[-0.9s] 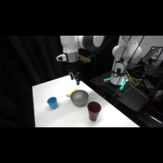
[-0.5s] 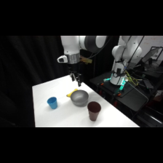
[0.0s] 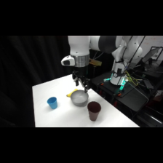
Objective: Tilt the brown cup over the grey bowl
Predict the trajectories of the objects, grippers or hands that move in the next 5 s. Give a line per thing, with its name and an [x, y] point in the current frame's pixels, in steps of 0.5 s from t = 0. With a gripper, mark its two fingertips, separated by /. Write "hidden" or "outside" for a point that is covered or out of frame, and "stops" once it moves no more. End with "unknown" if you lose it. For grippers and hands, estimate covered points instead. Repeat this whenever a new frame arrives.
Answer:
brown cup: [94, 111] [94, 111] [94, 111] [94, 111] [94, 111] [94, 111] [94, 111] [94, 111] [90, 108] [84, 101] [78, 91]
gripper: [77, 85]/[86, 92] [85, 92]/[96, 99] [96, 98]/[110, 107] [96, 101]/[109, 109] [97, 102]/[108, 110] [98, 104]/[110, 112] [96, 108]/[109, 115] [95, 111]/[104, 116] [95, 110]/[95, 110] [89, 102]/[89, 102] [80, 87]/[80, 87]

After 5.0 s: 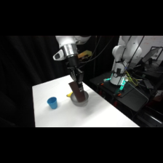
brown cup: [78, 91] [78, 85] [77, 82] [75, 80] [72, 80] [71, 83] [68, 89] [65, 96] [67, 102] [70, 105] [72, 106]
gripper: [80, 87]/[80, 87] [80, 80]/[80, 80] [77, 77]/[77, 77] [74, 75]/[74, 75] [72, 76]/[72, 76] [71, 77]/[71, 77] [71, 87]/[71, 87] [65, 95]/[65, 96] [70, 104]/[70, 104] [73, 106]/[73, 106] [74, 105]/[75, 107]

